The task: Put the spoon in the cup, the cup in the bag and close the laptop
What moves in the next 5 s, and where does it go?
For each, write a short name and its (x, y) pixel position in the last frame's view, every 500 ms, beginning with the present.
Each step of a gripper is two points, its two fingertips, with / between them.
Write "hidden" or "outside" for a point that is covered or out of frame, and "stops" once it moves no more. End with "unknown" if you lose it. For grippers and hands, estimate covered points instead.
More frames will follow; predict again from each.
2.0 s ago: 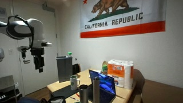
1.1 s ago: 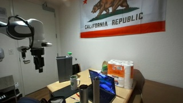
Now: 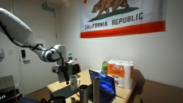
green spoon: (78, 102) (78, 102) (78, 102) (78, 102) (78, 102) hidden hidden hidden hidden (75, 101) (67, 85)
gripper: (68, 84)/(66, 80) (73, 95)/(72, 90) (73, 100)/(72, 95) (74, 102)/(73, 98) outside/(75, 102) outside/(78, 99) outside/(77, 101) outside/(78, 102) outside (74, 102)/(74, 101) (65, 87)/(64, 86)

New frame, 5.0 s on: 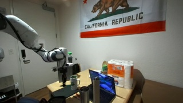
green spoon: (67, 85) (63, 77) (69, 79) (74, 85) (75, 86) (77, 86) (78, 87) (79, 88) (81, 88) (81, 89) hidden
gripper: (65, 87)/(64, 86) (59, 75)/(58, 75) (67, 81)/(66, 80) (73, 85)/(73, 84) (76, 84)/(75, 84) (75, 84)/(74, 84) (74, 88)/(74, 87) (78, 87)/(77, 86) (79, 88)/(79, 87) (79, 89)/(78, 88) (81, 89)/(79, 86)

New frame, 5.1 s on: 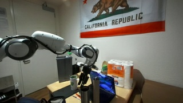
stainless steel cup: (85, 98) (85, 98) (85, 98) (85, 98) (85, 98) (85, 98) (83, 98) (78, 96) (69, 90) (57, 90) (50, 95)
gripper: (81, 89)/(79, 85) (81, 83)/(78, 80) (82, 78)/(78, 76) (83, 85)/(79, 83) (82, 90)/(78, 87) (82, 92)/(79, 90) (81, 93)/(80, 92) (76, 88)/(76, 87) (67, 81)/(66, 81) (55, 78)/(55, 78) (48, 85)/(48, 85)

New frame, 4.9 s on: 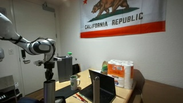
stainless steel cup: (49, 95) (50, 98) (51, 101) hidden hidden (58, 102) stops
gripper: (49, 84)/(48, 84) (51, 89)/(50, 89) (49, 98)/(48, 98) outside outside outside/(48, 100) (56, 90)/(52, 87) (71, 77)/(66, 75) (85, 71)/(81, 70) (95, 70)/(92, 68) (100, 73)/(97, 71)

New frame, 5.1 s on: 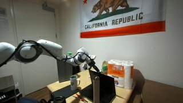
gripper: (100, 74)/(98, 71) (101, 76)/(98, 74) (98, 72)/(95, 72) (95, 69)/(92, 71) (97, 70)/(93, 70) (99, 73)/(95, 73) (100, 70)/(97, 70) (100, 71)/(97, 70) (102, 74)/(98, 73) (102, 75)/(98, 74) (101, 77)/(96, 77)

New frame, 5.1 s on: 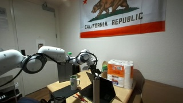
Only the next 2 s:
gray laptop: (98, 90) (97, 94) stops
gripper: (100, 78)/(96, 77) (94, 89)/(90, 88) (89, 99)/(85, 96) (88, 92)/(84, 89) (83, 74)/(79, 73)

